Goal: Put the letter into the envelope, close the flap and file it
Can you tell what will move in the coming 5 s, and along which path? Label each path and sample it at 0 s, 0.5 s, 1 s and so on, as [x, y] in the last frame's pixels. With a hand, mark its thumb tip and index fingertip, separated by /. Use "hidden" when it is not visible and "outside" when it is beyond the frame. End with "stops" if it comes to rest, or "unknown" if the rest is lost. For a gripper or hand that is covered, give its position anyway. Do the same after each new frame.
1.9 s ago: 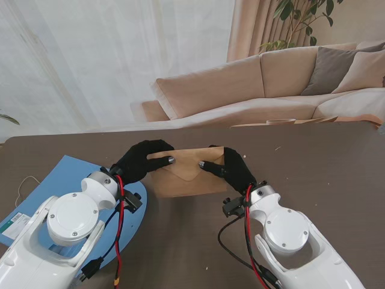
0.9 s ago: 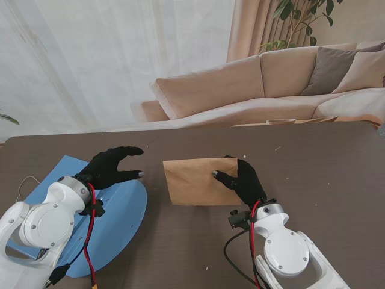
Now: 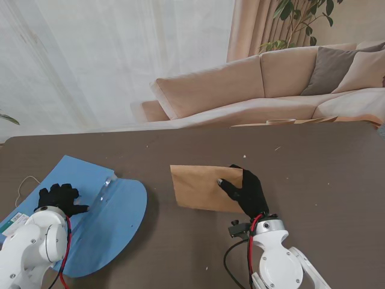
brown paper envelope: [209, 188] [209, 188] [207, 189] [206, 189] [205, 189] [205, 189] [204, 189] [203, 190] [197, 188] [181, 183] [166, 181]
blue expanding file folder: [77, 216] [77, 216] [77, 216] [77, 216] [78, 217] [79, 219] [84, 221] [93, 223] [109, 223] [125, 222] [129, 222]
left hand: [88, 208]/[78, 193] [87, 216]/[75, 199] [87, 225]/[74, 207] [85, 227]/[70, 209] [83, 226]/[70, 208] [82, 225]/[70, 206] [84, 222]/[72, 204] [88, 217]/[76, 200] [98, 212]/[87, 194] [108, 205]/[98, 186] [109, 201]/[101, 183]
right hand: [218, 181]/[230, 166] [218, 180]/[229, 166] [218, 182]/[228, 167] [217, 182]/[227, 168] [216, 182]/[227, 168] [216, 182]/[227, 167] [215, 182]/[226, 168] [213, 182]/[224, 168] [208, 181]/[218, 167] [193, 176]/[198, 162] [178, 174]/[180, 162]

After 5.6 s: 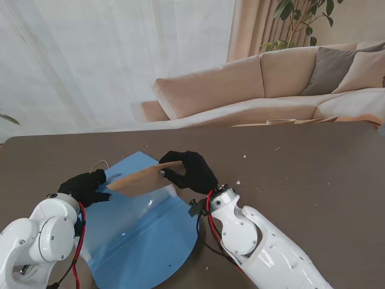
brown paper envelope: [148, 178] [147, 182] [146, 185] [146, 187] [145, 188] [144, 190] [143, 191] [138, 193] [132, 192] [129, 192] [128, 193]
blue expanding file folder: [134, 222] [137, 223] [142, 225] [144, 226] [147, 226] [149, 227] stops
left hand: [111, 197]/[105, 179] [115, 195]/[108, 178] [120, 191]/[111, 177] [122, 190]/[113, 176] [125, 188]/[114, 174] [128, 186]/[116, 173] [128, 186]/[117, 173] [129, 186]/[118, 173] stops
right hand: [161, 172]/[159, 162] [160, 175]/[156, 169] [160, 177]/[152, 174] [160, 184]/[151, 178] [159, 191]/[149, 182] [159, 198]/[147, 185] [159, 198]/[149, 188] [150, 199]/[139, 186] [148, 199]/[141, 191] [148, 201]/[144, 200] [145, 206]/[139, 207]

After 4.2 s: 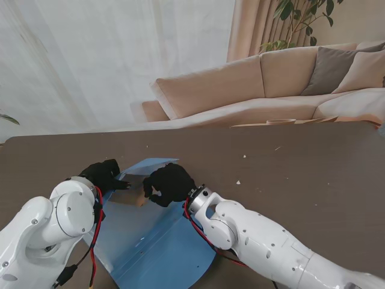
brown paper envelope: [129, 191] [128, 192] [128, 193] [129, 193] [131, 195] [132, 196] [132, 196] [132, 196] [131, 194] [133, 194] [143, 195]
blue expanding file folder: [149, 226] [149, 226] [150, 225] [150, 223] [149, 222] [149, 221] [149, 221] [149, 221] [146, 217] [145, 212] [152, 211]
left hand: [130, 185]/[119, 173] [131, 185]/[119, 173] [132, 185]/[120, 173] [134, 192]/[123, 178] [136, 203]/[127, 184] [137, 213]/[131, 189] [125, 227]/[128, 200] [122, 231]/[127, 203] [122, 231]/[127, 204] [122, 232]/[128, 206] [124, 235]/[132, 214]
right hand: [150, 197]/[146, 196] [146, 203]/[142, 203] [143, 208]/[138, 210] [153, 204]/[147, 203] [169, 203]/[161, 197] [185, 204]/[174, 193] [202, 244]/[180, 218] [202, 268]/[175, 233] [200, 258]/[176, 234] [198, 232]/[184, 229] [194, 210]/[179, 203]

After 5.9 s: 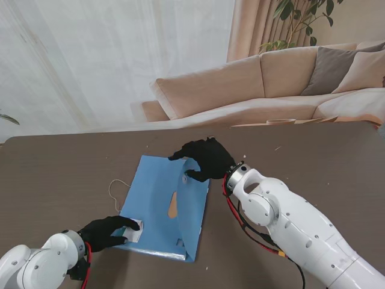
blue expanding file folder: [165, 208] [171, 207] stops
left hand: [127, 240]/[139, 228] [136, 249]/[148, 237] [141, 248]/[151, 237] [148, 238]/[159, 228] [156, 230]/[170, 222] [156, 229]/[170, 222] [155, 229]/[168, 221] [135, 206]/[144, 195] [118, 197]/[121, 181] [120, 201]/[122, 192] [135, 207]/[136, 203]
right hand: [186, 173]/[169, 158] [189, 182]/[190, 163] [182, 199]/[186, 191] [175, 207]/[175, 200] [177, 204]/[174, 196] [190, 204]/[184, 187] [193, 210]/[185, 195] [194, 212]/[185, 197] stops

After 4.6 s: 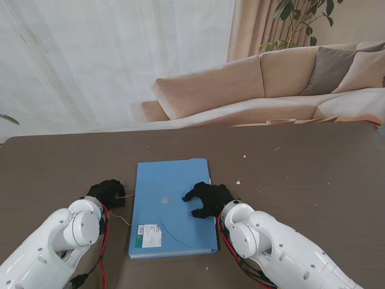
left hand: [122, 202]/[124, 196] [139, 208]/[139, 205] [136, 212]/[146, 206] [140, 207]/[146, 200] [135, 208]/[149, 202] [139, 211]/[155, 204] [146, 210]/[161, 202] [150, 208]/[163, 200] [154, 207]/[163, 201] [152, 207]/[162, 201] [148, 205]/[162, 201]

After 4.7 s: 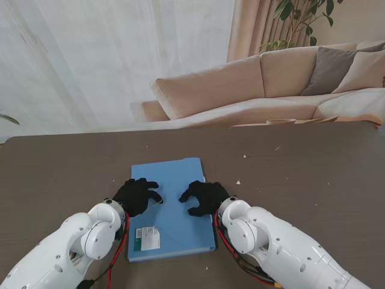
left hand: [146, 207]/[161, 202] [149, 204]/[162, 201] [150, 209]/[165, 200] [155, 208]/[165, 201] stops

